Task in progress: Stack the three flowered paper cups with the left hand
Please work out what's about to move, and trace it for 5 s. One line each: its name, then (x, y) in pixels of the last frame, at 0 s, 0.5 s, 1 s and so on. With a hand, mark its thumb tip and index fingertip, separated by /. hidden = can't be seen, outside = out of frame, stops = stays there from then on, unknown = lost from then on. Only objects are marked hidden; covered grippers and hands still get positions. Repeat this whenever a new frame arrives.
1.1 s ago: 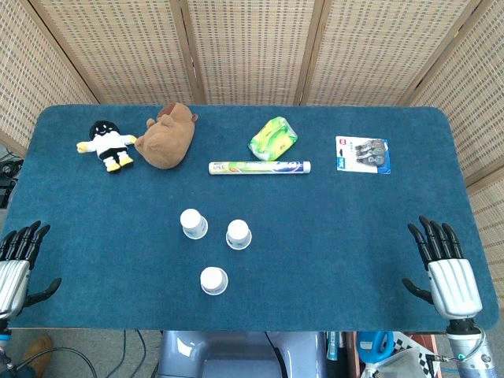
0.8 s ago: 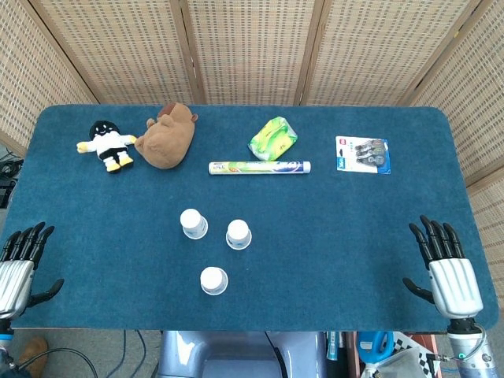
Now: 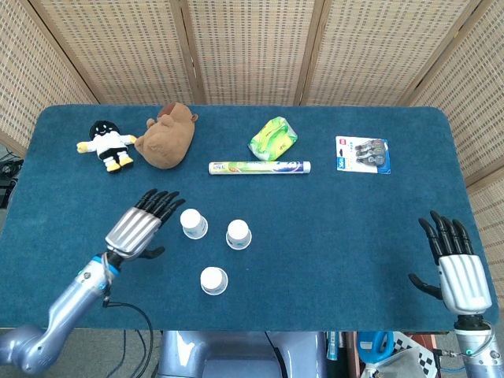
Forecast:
white flowered paper cup: (239, 235) (239, 235) (239, 235) (238, 235) (238, 231) (214, 217) (181, 213) (187, 218) (193, 222) stops
left robot hand: (164, 249)/(185, 201) (205, 246)/(227, 202) (223, 249)/(243, 212) (230, 246)/(242, 219) (230, 240)/(240, 215) (206, 228)/(214, 201) (174, 224)/(180, 198) (179, 231)/(188, 198) (182, 243)/(198, 192) (184, 280)/(214, 240) (193, 290)/(222, 261)
right robot hand: (409, 276)/(420, 220) (416, 273)/(430, 216) (421, 270)/(438, 213) (422, 269)/(440, 213) (421, 270)/(438, 213) (417, 272)/(432, 215) (414, 273)/(428, 217) stops

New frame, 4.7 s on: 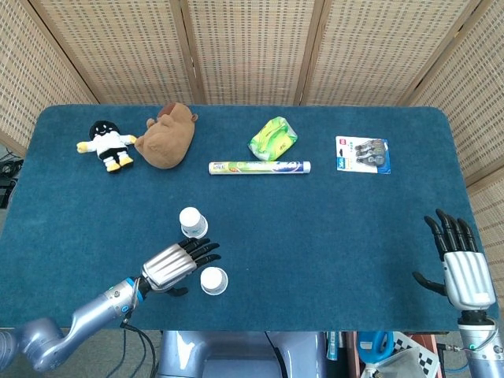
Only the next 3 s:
white flowered paper cup: (213, 280) (214, 280) (215, 273) (200, 236) (180, 214) (186, 216) (192, 220)
left robot hand: (187, 291)/(220, 257) (197, 290)/(222, 264) (205, 283)/(223, 262) (192, 248)/(205, 225) (176, 226)/(184, 203) (176, 225)/(186, 190) (172, 225)/(186, 173)

